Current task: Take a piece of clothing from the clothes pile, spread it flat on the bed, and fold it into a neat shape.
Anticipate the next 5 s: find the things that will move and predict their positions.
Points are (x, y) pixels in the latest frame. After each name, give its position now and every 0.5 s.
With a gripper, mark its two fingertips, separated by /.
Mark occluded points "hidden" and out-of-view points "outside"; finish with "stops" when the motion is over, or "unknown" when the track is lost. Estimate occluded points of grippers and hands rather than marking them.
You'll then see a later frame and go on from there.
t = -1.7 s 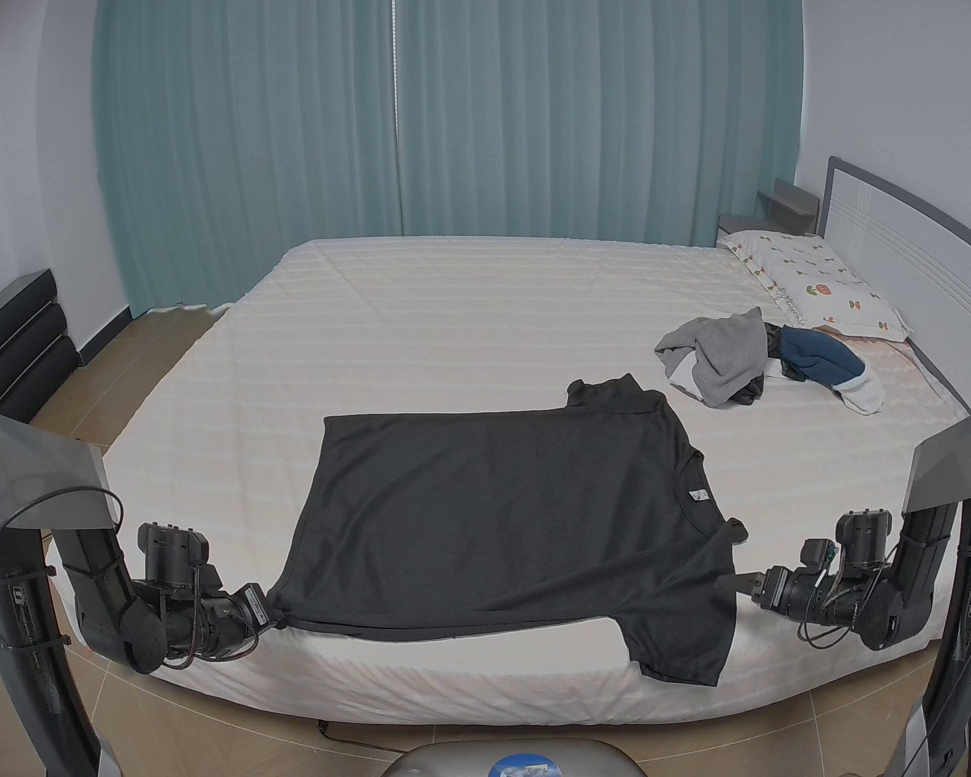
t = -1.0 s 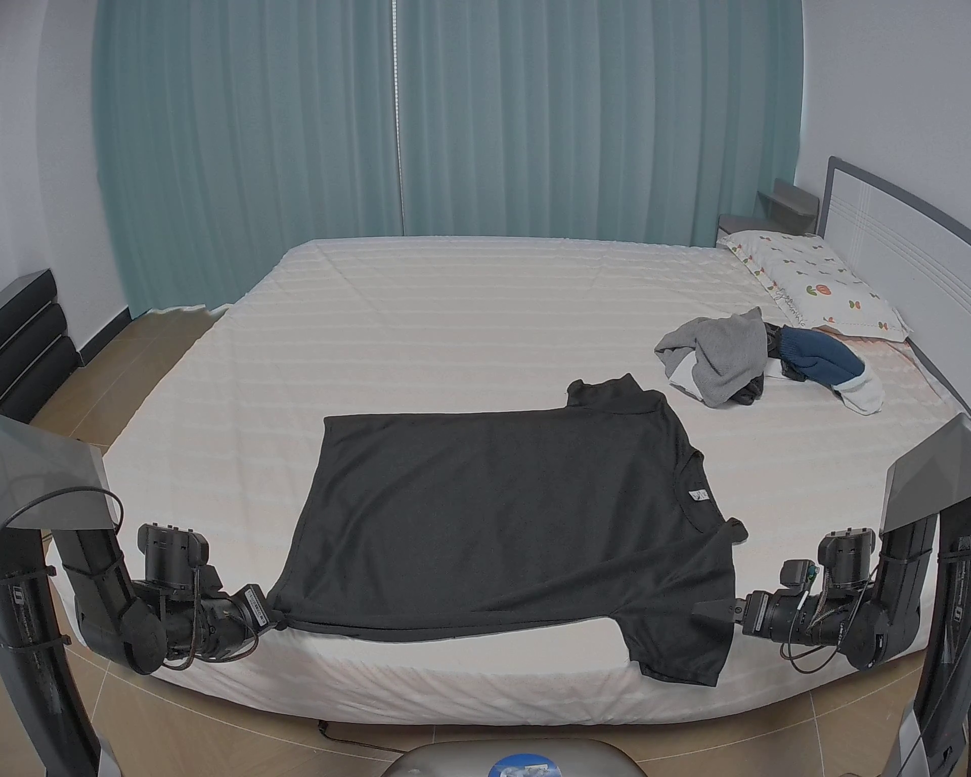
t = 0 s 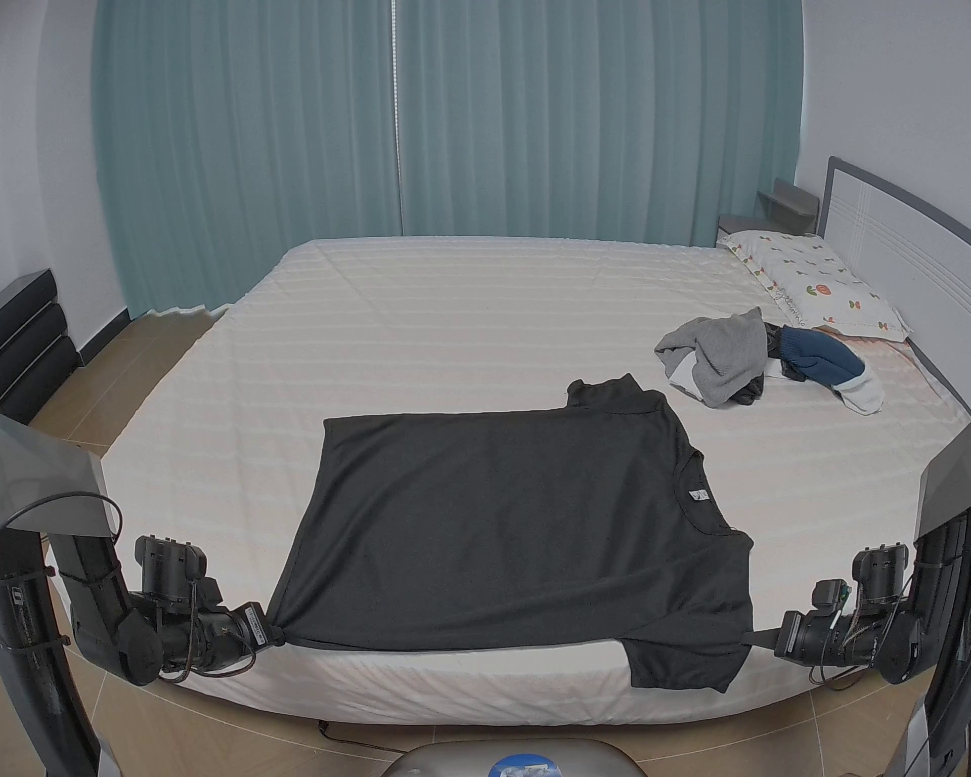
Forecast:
black T-shirt: (525, 533) (522, 547) (519, 561) (516, 575) (516, 584) (516, 584) (519, 546) (519, 542) stops
robot's left gripper: (277, 636)/(280, 634) (268, 654)/(271, 653) (260, 681)/(264, 681) (253, 694)/(257, 695) (246, 704)/(250, 705) (241, 684)/(245, 685) (245, 589)/(249, 588) (234, 583)/(237, 582) (240, 574)/(244, 573) (260, 560)/(264, 559) (278, 555)/(281, 554)
robot's right gripper: (747, 633)/(749, 634) (756, 660)/(758, 660) (769, 681)/(771, 681) (777, 688)/(779, 688) (784, 699)/(786, 699) (791, 672)/(793, 672) (796, 579)/(798, 579) (789, 562)/(791, 562) (784, 564)/(786, 564) (757, 536)/(759, 536) (737, 522)/(739, 523)

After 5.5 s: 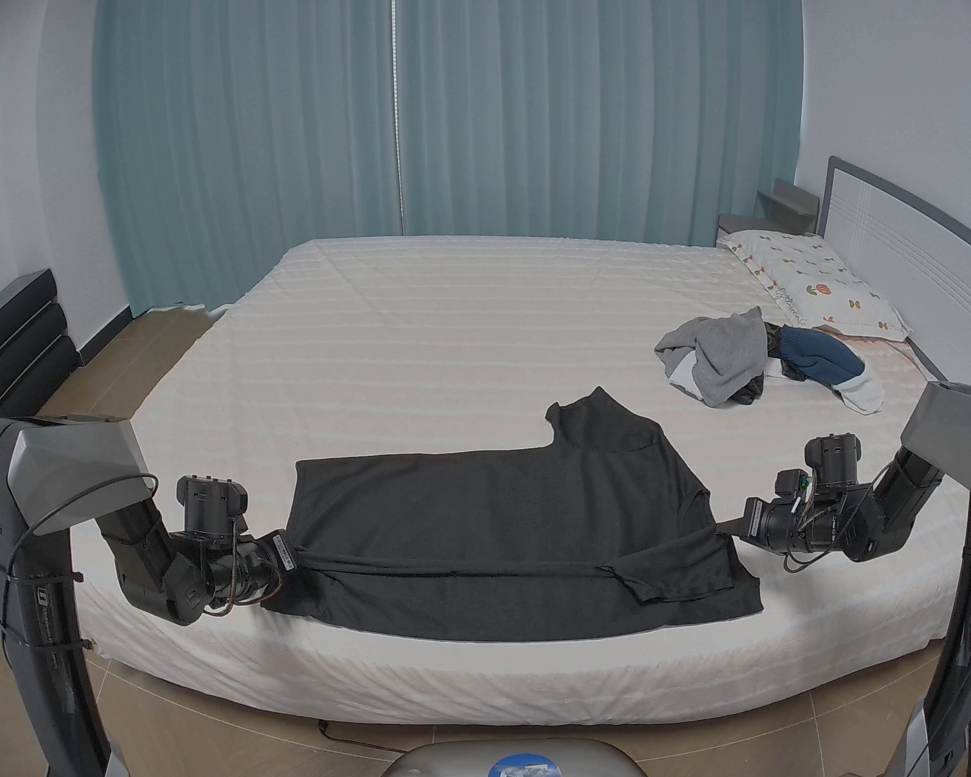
robot's left gripper: (282, 559)/(295, 553) (256, 569)/(305, 539) (265, 578)/(301, 530) (268, 579)/(301, 528) (269, 579)/(301, 528) (269, 580)/(301, 529) (269, 581)/(302, 529) (269, 580)/(302, 529) (269, 580)/(302, 529) (270, 579)/(302, 528) (268, 574)/(299, 521)
robot's right gripper: (720, 522)/(723, 523) (702, 494)/(737, 531) (684, 530)/(719, 580) (673, 537)/(705, 590) (667, 544)/(700, 595) (688, 570)/(690, 573) (695, 575)/(697, 578) (697, 590)/(700, 594) (691, 548)/(730, 596) (704, 524)/(746, 566) (687, 513)/(718, 566)

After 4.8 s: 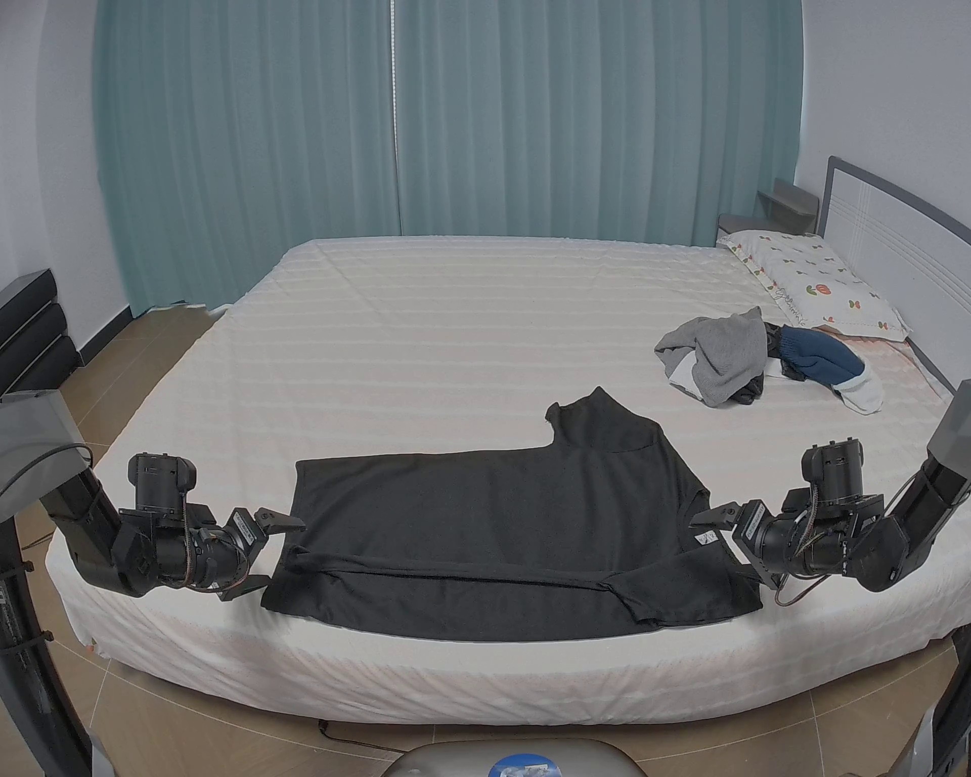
black T-shirt: (516, 537) (515, 546) (514, 557) (513, 569) (513, 578) stops
robot's left gripper: (270, 578)/(302, 527) (264, 568)/(293, 513) (268, 566)/(300, 511) (307, 623)/(358, 579) (304, 625)/(359, 586) (271, 569)/(311, 517) (252, 556)/(291, 506) (268, 592)/(315, 552) (291, 587)/(294, 585) (274, 584)/(277, 581) (267, 581)/(270, 579)
robot's right gripper: (696, 513)/(732, 560) (694, 512)/(721, 566) (697, 519)/(723, 573) (697, 524)/(724, 578) (695, 527)/(723, 580) (694, 527)/(722, 580) (694, 529)/(722, 581) (699, 520)/(726, 573) (717, 522)/(748, 567) (709, 545)/(747, 575) (701, 551)/(737, 567)

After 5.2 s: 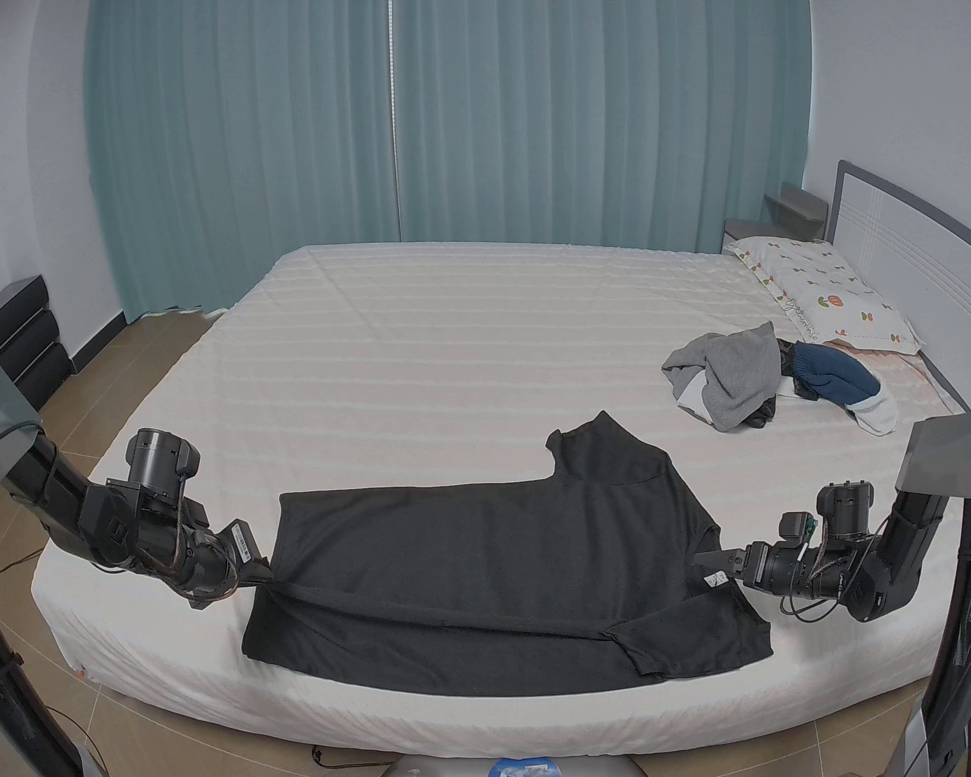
robot's left gripper: (267, 580)/(270, 578) (268, 581)/(271, 579) (265, 578)/(268, 576) (260, 595)/(263, 593) (248, 606)/(251, 603) (238, 621)/(241, 619) (231, 632)/(234, 629) (230, 659)/(233, 657) (236, 636)/(239, 634) (249, 617)/(252, 614) (258, 618)/(261, 615)
robot's right gripper: (696, 553)/(732, 566) (693, 566)/(726, 580) (720, 581)/(722, 582) (730, 575)/(732, 576) (754, 581)/(756, 582) (767, 585)/(768, 585) (775, 584)/(776, 585) (777, 590)/(779, 590) (770, 581)/(771, 582) (744, 566)/(746, 567) (726, 571)/(728, 572)

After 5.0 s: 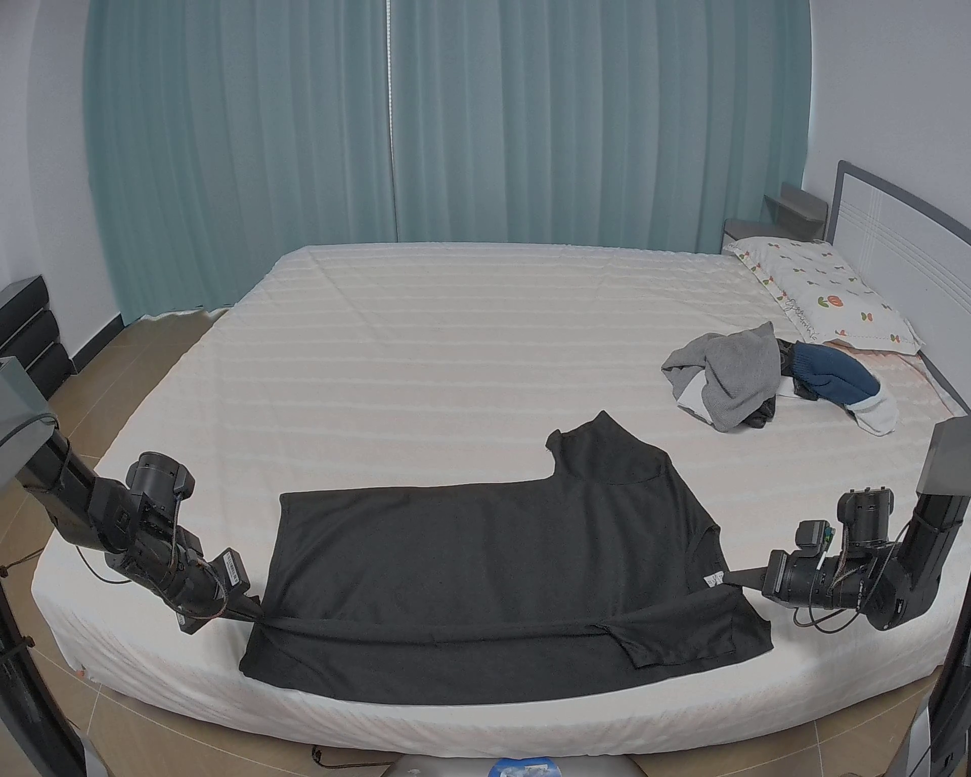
robot's left gripper: (258, 618)/(261, 615) (243, 632)/(284, 599) (237, 631)/(281, 580) (228, 626)/(266, 569) (230, 613)/(269, 556) (250, 534)/(290, 479) (296, 476)/(330, 434) (302, 497)/(338, 467) (300, 500)/(337, 471) (318, 493)/(323, 489) (315, 483)/(318, 481)
robot's right gripper: (726, 571)/(728, 572) (711, 569)/(732, 579) (717, 537)/(742, 568) (720, 545)/(746, 578) (719, 543)/(745, 576) (719, 549)/(745, 582) (718, 553)/(745, 585) (716, 559)/(743, 591) (713, 558)/(740, 589) (716, 545)/(743, 575) (705, 488)/(735, 520)

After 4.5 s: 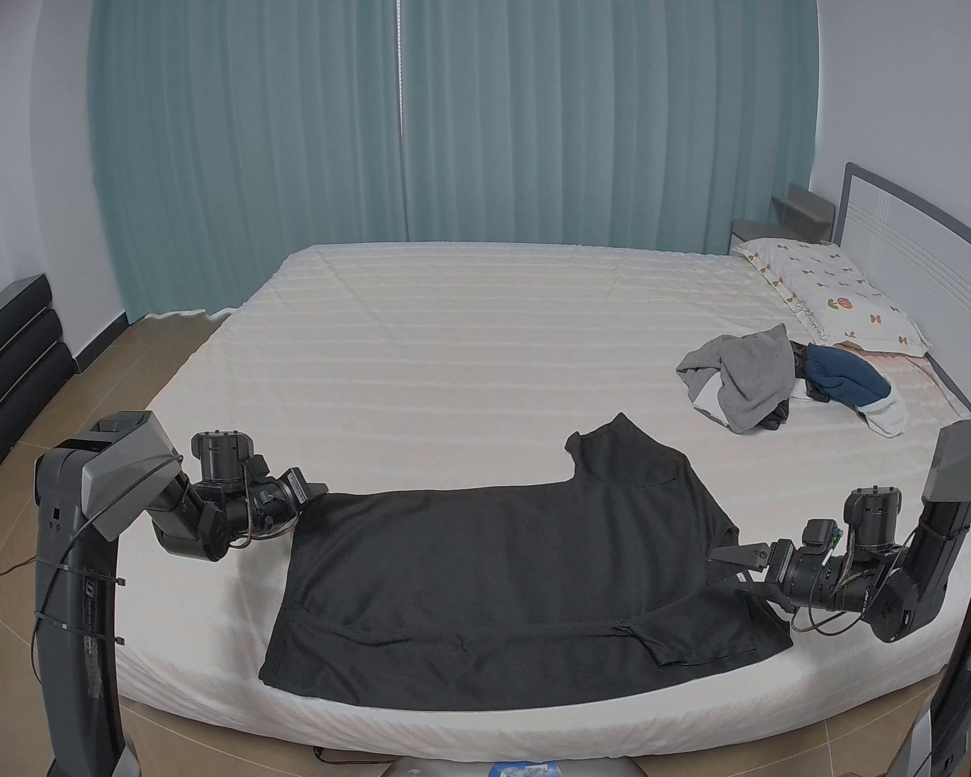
robot's left gripper: (318, 493)/(323, 489) (315, 483)/(318, 481) (315, 482)/(317, 479) (315, 483)/(317, 480) (315, 483)/(317, 480) (315, 480)/(317, 477) (304, 467)/(306, 464) (299, 472)/(302, 469) (291, 478)/(294, 475) (293, 471)/(296, 469) (289, 487)/(292, 485)
robot's right gripper: (716, 545)/(743, 575) (705, 488)/(735, 520) (679, 429)/(716, 458) (652, 434)/(691, 460) (660, 434)/(689, 453) (684, 448)/(686, 449) (696, 420)/(697, 421) (702, 428)/(704, 430) (722, 435)/(724, 437) (725, 423)/(727, 425) (731, 454)/(732, 456)

